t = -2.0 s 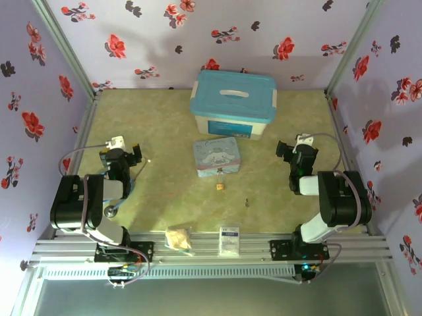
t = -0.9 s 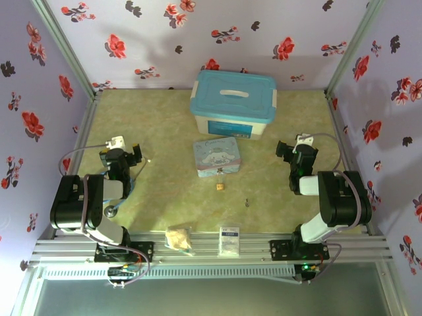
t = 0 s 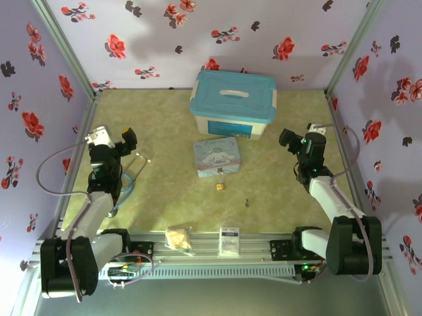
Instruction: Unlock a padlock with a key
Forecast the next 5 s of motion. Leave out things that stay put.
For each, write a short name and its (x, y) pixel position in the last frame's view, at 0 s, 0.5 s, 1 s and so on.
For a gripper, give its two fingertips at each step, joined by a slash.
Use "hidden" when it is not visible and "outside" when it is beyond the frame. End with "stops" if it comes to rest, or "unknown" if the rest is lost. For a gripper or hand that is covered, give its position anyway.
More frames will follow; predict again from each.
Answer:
robot's left gripper: (101, 135)/(124, 126) (161, 151)/(180, 148) (197, 166)/(217, 169) (205, 172)/(225, 175) (206, 171)/(225, 174) (206, 171)/(226, 174) (207, 171)/(227, 173) stops
robot's right gripper: (288, 132)/(309, 140) (254, 164)/(270, 169) (247, 197)/(257, 197) (245, 204)/(255, 204) (252, 206)/(256, 206) (251, 201)/(262, 202) (249, 196)/(261, 197) (247, 195)/(255, 195) (250, 195)/(250, 195) (254, 196)/(254, 196) (251, 197)/(260, 198)

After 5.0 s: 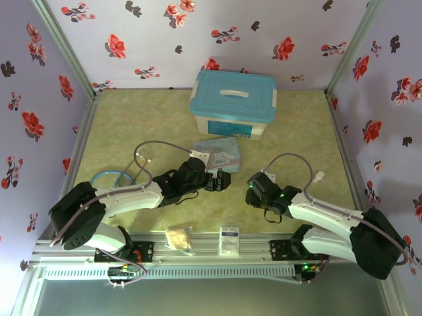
small metal key: hidden hidden hidden hidden (232, 182) hidden hidden (210, 187) (201, 170) (196, 165) (195, 163)
robot's left gripper: (209, 170)/(229, 173) (209, 171)/(229, 174) (210, 171)/(230, 173) (208, 167)/(228, 169) (212, 171)/(227, 169) (213, 172)/(221, 171) (218, 175)/(218, 175) (209, 174)/(209, 174) (195, 157)/(195, 157) (191, 152)/(191, 152) (190, 148)/(190, 148)
robot's right gripper: (250, 197)/(260, 198) (251, 200)/(258, 200) (253, 198)/(253, 198) (244, 190)/(244, 190) (223, 192)/(223, 192) (218, 193)/(218, 193) (218, 192)/(218, 192) (213, 189)/(229, 175) (203, 166)/(208, 161) (197, 167)/(197, 163) (196, 169)/(196, 166)

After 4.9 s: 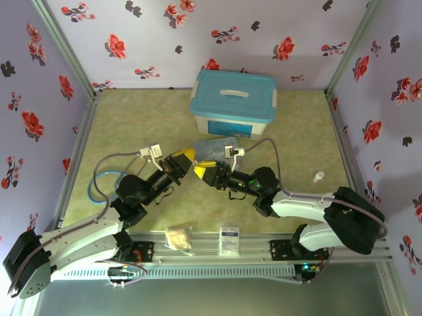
small metal key: (194, 163) (195, 163) (195, 162) (195, 162) (196, 161) (222, 167) (244, 178) (247, 180) (240, 182) (232, 185) (224, 186)
brass padlock: hidden hidden (220, 184) (220, 184) (220, 184) (220, 184) hidden hidden hidden hidden (210, 174)
robot's left gripper: (190, 148)/(190, 148) (191, 148)/(191, 148) (191, 148)/(191, 148) (192, 148)/(192, 148) (184, 146)/(189, 148) (185, 147)/(201, 146) (208, 177)/(223, 177) (218, 180)/(227, 180) (223, 179)/(226, 179) (217, 179)/(219, 178) (213, 176)/(215, 175)
robot's right gripper: (196, 169)/(196, 166) (197, 168)/(198, 165) (196, 165)/(197, 163) (195, 164)/(195, 162) (198, 164)/(198, 164) (224, 169)/(224, 169) (245, 182)/(245, 182) (248, 185)/(248, 185) (248, 189)/(248, 189) (238, 190)/(238, 190) (225, 189)/(225, 189)

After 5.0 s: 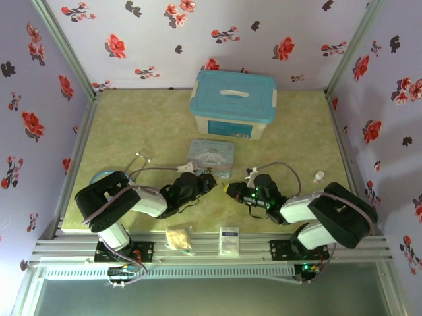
small metal key: (224, 186) (216, 185) (215, 185) (216, 186) (218, 188) (216, 184) (215, 181) (218, 179) (221, 178) (223, 180) (225, 180)
brass padlock: (210, 174) (210, 175) (210, 175) (211, 175) (212, 174) (211, 174) (210, 173) (213, 172) (217, 171) stops
robot's right gripper: (225, 189)/(225, 189) (217, 188)/(217, 188) (216, 188)/(216, 188) (218, 189)/(218, 189) (219, 191)/(219, 191) (217, 186)/(217, 186) (216, 184)/(216, 184) (218, 181)/(218, 181) (222, 180)/(223, 181) (224, 183)/(224, 183) (226, 183)/(226, 183)

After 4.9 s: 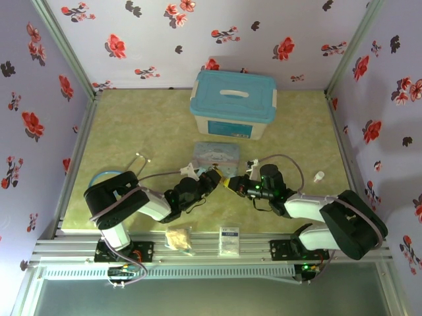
small metal key: (225, 180) (224, 180) (223, 182) (220, 183) (220, 183) (220, 182) (220, 182) (220, 184) (214, 192) (210, 195) hidden
robot's left gripper: (220, 172)/(221, 171) (219, 171)/(220, 170) (218, 173)/(219, 172) (216, 174)/(217, 173) (216, 175)/(217, 174) (217, 175)/(218, 174) (216, 174)/(217, 173) (217, 175)/(218, 174) (210, 181)/(212, 180) (208, 185)/(210, 184) (204, 185)/(207, 185)
robot's right gripper: (226, 183)/(226, 183) (223, 181)/(225, 183) (229, 185)/(237, 186) (231, 197)/(239, 188) (224, 195)/(229, 185) (220, 187)/(223, 182) (220, 186)/(221, 185) (220, 189)/(222, 187) (221, 187)/(228, 182) (225, 189)/(230, 185) (225, 187)/(231, 184)

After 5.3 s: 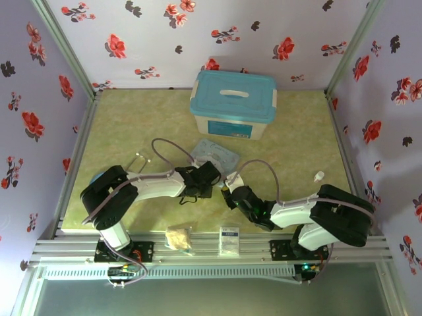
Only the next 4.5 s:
robot's left gripper: (202, 186)/(206, 187) (197, 189)/(202, 190) (196, 192)/(201, 193) (198, 191)/(205, 192) (196, 186)/(205, 188) (182, 175)/(193, 174) (167, 172)/(182, 169) (163, 174)/(178, 169) (163, 177)/(177, 173) (163, 178)/(178, 173)
robot's right gripper: (225, 187)/(230, 183) (225, 187)/(230, 183) (225, 186)/(231, 183) (225, 186)/(231, 183) (224, 185)/(232, 182) (233, 178)/(243, 175) (231, 181)/(241, 181) (198, 191)/(208, 190) (196, 193)/(203, 192) (200, 193)/(203, 193)

